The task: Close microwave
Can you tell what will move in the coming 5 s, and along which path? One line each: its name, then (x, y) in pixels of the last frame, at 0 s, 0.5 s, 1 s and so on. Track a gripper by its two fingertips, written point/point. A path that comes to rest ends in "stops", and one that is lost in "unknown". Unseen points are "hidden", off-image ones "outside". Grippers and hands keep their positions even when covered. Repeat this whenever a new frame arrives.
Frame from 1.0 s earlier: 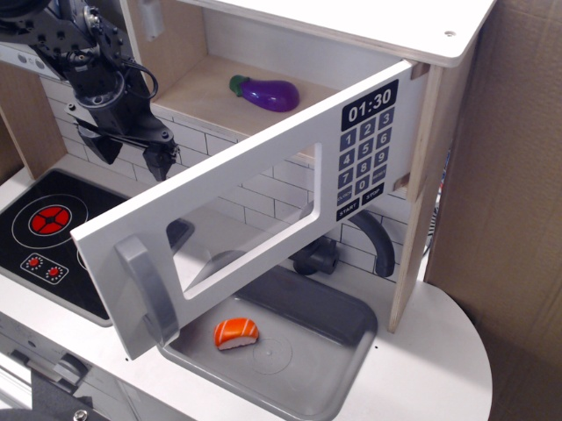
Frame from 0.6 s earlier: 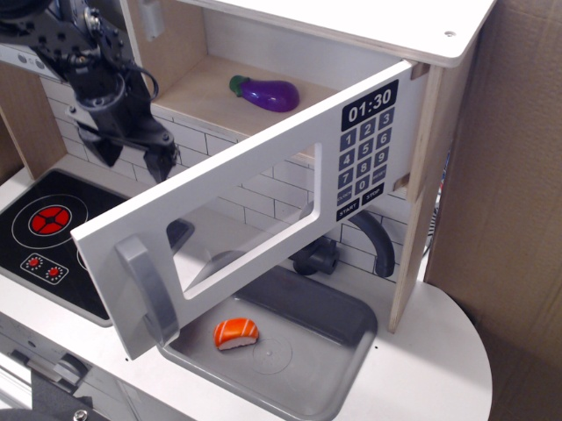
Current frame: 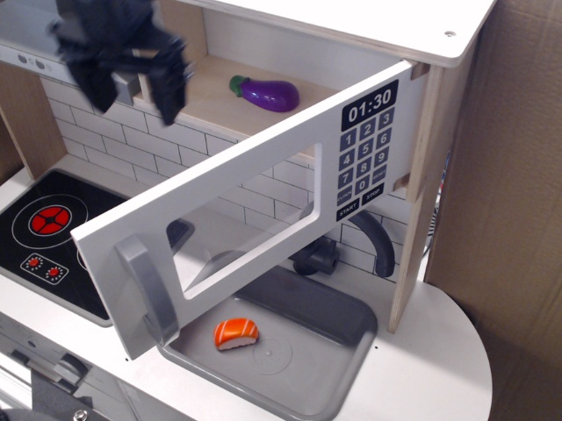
white microwave door: (265, 205) (265, 205) (265, 205) (265, 205) (258, 194) (242, 157) (240, 141) (240, 141) (240, 141) (246, 116) (254, 103)
black robot gripper: (103, 112)/(169, 125) (151, 90)/(224, 106) (202, 102)/(277, 120) (221, 138)/(292, 155) (217, 154)/(284, 174) (163, 113)/(229, 139) (88, 58)/(161, 91) (108, 128)/(195, 149) (183, 195)/(257, 210) (178, 168)/(243, 184) (183, 146)/(242, 162)

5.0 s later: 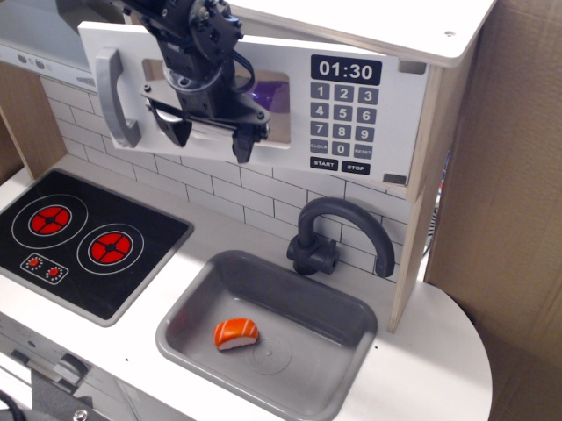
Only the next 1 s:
white microwave door: (254, 103) (265, 93) (276, 87)
black robot gripper: (183, 146)/(242, 162) (184, 127)/(239, 144) (188, 107)/(239, 125)

